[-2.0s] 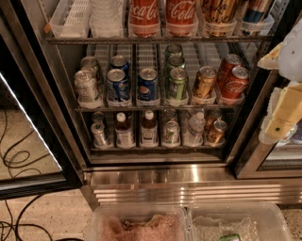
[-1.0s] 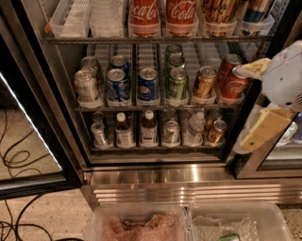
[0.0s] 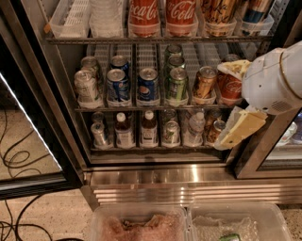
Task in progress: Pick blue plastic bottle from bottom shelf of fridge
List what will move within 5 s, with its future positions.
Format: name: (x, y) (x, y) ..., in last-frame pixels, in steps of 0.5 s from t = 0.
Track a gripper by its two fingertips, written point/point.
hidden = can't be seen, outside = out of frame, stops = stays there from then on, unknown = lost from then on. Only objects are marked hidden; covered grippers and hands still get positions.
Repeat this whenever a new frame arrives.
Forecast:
robot gripper: (218, 67)/(216, 146) (204, 80)/(200, 152) (194, 97)/(186, 161) (187, 108)/(177, 168) (180, 109)/(172, 169) (167, 113)/(161, 173) (150, 121)/(147, 179) (149, 120)/(145, 178) (150, 125)/(145, 182) (151, 132)/(144, 187) (148, 136)/(140, 189)

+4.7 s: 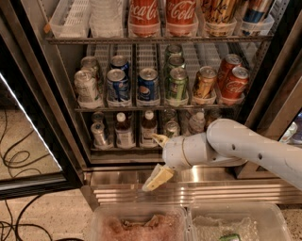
robot gripper: (151, 135)/(144, 189) (146, 136)/(138, 189) (141, 137)/(133, 189) (141, 132)/(129, 183) (141, 129)/(127, 180) (136, 127)/(122, 179) (133, 127)/(119, 178) (130, 127)/(117, 178) (128, 130)/(112, 180) (132, 126)/(113, 175) (133, 122)/(113, 170)

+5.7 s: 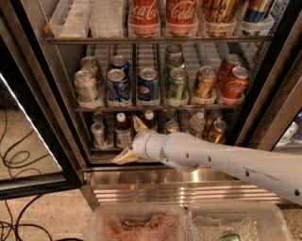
robot gripper: (134, 117)/(114, 161) (134, 116)/(114, 160) (134, 115)/(114, 159) (133, 115)/(111, 158) (132, 116)/(108, 157) (133, 114)/(108, 154) (133, 113)/(108, 153) (131, 116)/(111, 145) (129, 118)/(114, 137) stops

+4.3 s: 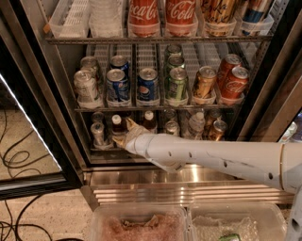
brown tea bottle with white cap: (121, 131) (121, 131) (120, 132) (119, 133) (119, 131) (117, 130) (110, 130) (106, 130) (109, 132) (111, 135) (110, 137)
brown tea bottle with white cap: hidden hidden hidden (126, 119) (126, 119) (126, 119) (126, 122) (126, 123) (126, 126) (126, 129) (126, 130)
robot gripper: (127, 118)/(113, 138) (128, 118)/(113, 138) (126, 118)/(112, 137) (124, 119)/(111, 137) (124, 117)/(110, 135) (123, 115)/(108, 134) (116, 116)/(101, 135) (112, 116)/(98, 136) (115, 118)/(101, 138) (115, 120)/(103, 141) (114, 122)/(101, 143)

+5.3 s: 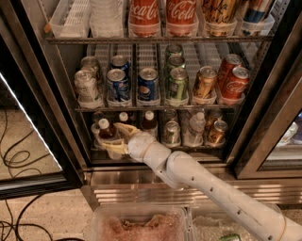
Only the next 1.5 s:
brown tea bottle with white cap: (112, 139) (117, 150) (120, 167) (122, 179)
robot gripper: (116, 124)/(102, 145) (122, 135)/(107, 156) (128, 152)/(110, 173) (130, 163)/(111, 186)

